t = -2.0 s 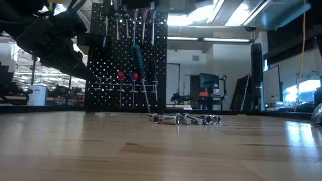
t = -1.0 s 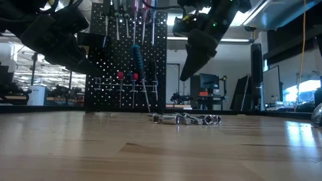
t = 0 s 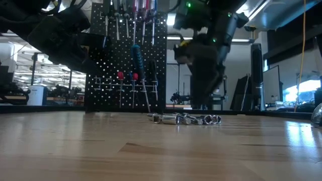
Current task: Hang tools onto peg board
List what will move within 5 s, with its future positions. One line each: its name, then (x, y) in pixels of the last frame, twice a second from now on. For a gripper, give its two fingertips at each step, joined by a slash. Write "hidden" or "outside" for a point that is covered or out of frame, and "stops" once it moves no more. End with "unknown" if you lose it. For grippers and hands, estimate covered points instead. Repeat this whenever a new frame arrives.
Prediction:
large chrome socket: (171, 120) (171, 120) (170, 120) (165, 120) (156, 122) (139, 124) (107, 128) (81, 137) (57, 147) (48, 156) (86, 159)
short chrome socket: (215, 119) (215, 119) (217, 119) (245, 119) (265, 121) (263, 122) (255, 122) (233, 124) (208, 127) (178, 129) (139, 131)
robot's left gripper: (103, 75)/(101, 73) (103, 75)/(101, 73) (103, 75)/(101, 73) (103, 75)/(101, 73) (103, 75)/(102, 73) (105, 74)/(104, 71) (100, 68)/(85, 63) (72, 118)/(25, 120) (62, 148)/outside (68, 152)/(1, 169) (97, 142)/(58, 152)
robot's right gripper: (193, 103)/(198, 106) (215, 113)/(219, 112) (213, 122)/(217, 121) (221, 127)/(221, 127) (211, 107)/(212, 108) (205, 105)/(202, 102) (211, 100)/(205, 97) (211, 89)/(208, 90) (203, 92)/(203, 95) (207, 97)/(205, 102) (146, 114)/(157, 122)

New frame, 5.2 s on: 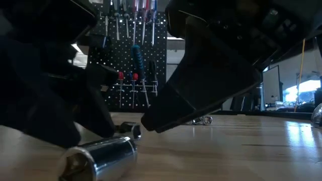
large chrome socket: (98, 160) (103, 161) (85, 159) (55, 155) (24, 149) hidden hidden hidden hidden hidden hidden
short chrome socket: (128, 131) (143, 129) (141, 129) (141, 129) hidden hidden hidden hidden hidden hidden hidden
robot's left gripper: (110, 138)/(79, 147) (108, 140)/(78, 148) (90, 143)/(53, 150) (24, 141)/outside (3, 94)/outside (22, 107)/outside (53, 106)/(32, 112) (59, 108)/(39, 115) (42, 85)/(19, 82) outside outside
robot's right gripper: (149, 122)/(158, 127) (142, 116)/(155, 119) (139, 138)/(149, 134) (143, 128)/(146, 127) (107, 30)/(110, 32) (106, 13)/(109, 15) (101, 24)/(106, 28) (121, 7)/(126, 13) (161, 19)/(163, 22) (174, 47)/(176, 46) (174, 50)/(176, 48)

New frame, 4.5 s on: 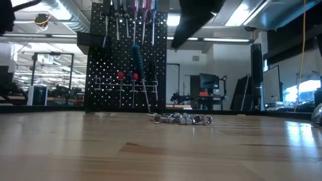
robot's left gripper: outside outside outside outside outside outside (62, 32)/(60, 30) (104, 19)/(105, 19) (100, 28)/(105, 28) (106, 14)/(109, 9) (104, 28)/(101, 20)
robot's right gripper: (174, 47)/(176, 46) (174, 50)/(176, 48) (170, 47)/(173, 46) (170, 47)/(173, 46) (169, 47)/(172, 46) (169, 45)/(172, 45) (197, 20)/(196, 29) (188, 73)/(193, 72) (178, 84)/(183, 80) (203, 81)/(203, 78) (221, 104)/(217, 100)

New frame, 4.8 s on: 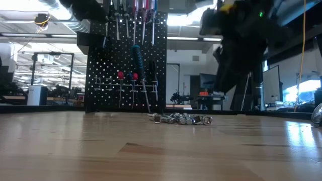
robot's left gripper: (107, 22)/(106, 16) (99, 36)/(95, 28) (97, 40)/(93, 31) (97, 40)/(93, 31) (95, 38)/(91, 29) (65, 55)/(58, 47) (61, 56)/(53, 48) (62, 55)/(55, 47) (75, 54)/(67, 45) (93, 59)/(91, 51) (97, 63)/(98, 57)
robot's right gripper: (220, 90)/(215, 90) (213, 106)/(209, 104) (207, 126)/(202, 124) (210, 134)/(207, 131) (197, 77)/(196, 77) (123, 16)/(127, 18) (101, 20)/(105, 22) (104, 18)/(113, 22) (175, 16)/(173, 24) (190, 68)/(190, 73) (192, 109)/(204, 114)

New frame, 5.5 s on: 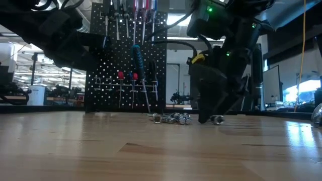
long chrome socket: (214, 120) (226, 119) (229, 119) (167, 61) (124, 14) hidden hidden hidden hidden hidden hidden
chrome socket extension: (188, 119) (188, 119) (188, 119) (188, 119) (188, 119) (188, 119) (188, 119) (188, 119) (188, 119) (190, 119) (196, 119)
robot's left gripper: (97, 70)/(98, 66) (97, 70)/(98, 66) (97, 71)/(98, 66) (85, 75)/(82, 69) (72, 84)/(67, 80) (73, 84)/(70, 80) (73, 84)/(70, 80) (73, 84)/(70, 80) (77, 79)/(74, 75) (79, 78)/(75, 73) (79, 78)/(76, 73)
robot's right gripper: (204, 124)/(215, 124) (223, 126)/(232, 123) (228, 125)/(229, 124) (168, 65)/(169, 66) (122, 7)/(123, 9) (106, 12)/(108, 14) (100, 20)/(105, 24) (145, 18)/(150, 23) (188, 87)/(195, 85) (181, 111)/(194, 112) (192, 125)/(205, 125)

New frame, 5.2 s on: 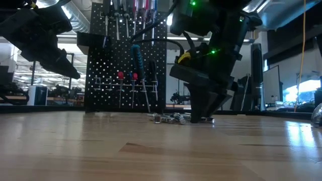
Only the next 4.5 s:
chrome socket extension: (199, 119) (179, 91) (134, 34) (114, 14) (108, 23) hidden hidden hidden hidden hidden
robot's right gripper: (198, 126)/(205, 126) (192, 98)/(193, 98) (127, 35)/(129, 37) (116, 15)/(117, 17) (106, 18)/(108, 20) (103, 20)/(110, 26) (123, 28)/(129, 35) (172, 75)/(179, 77) (180, 111)/(193, 110) (179, 122)/(192, 121)

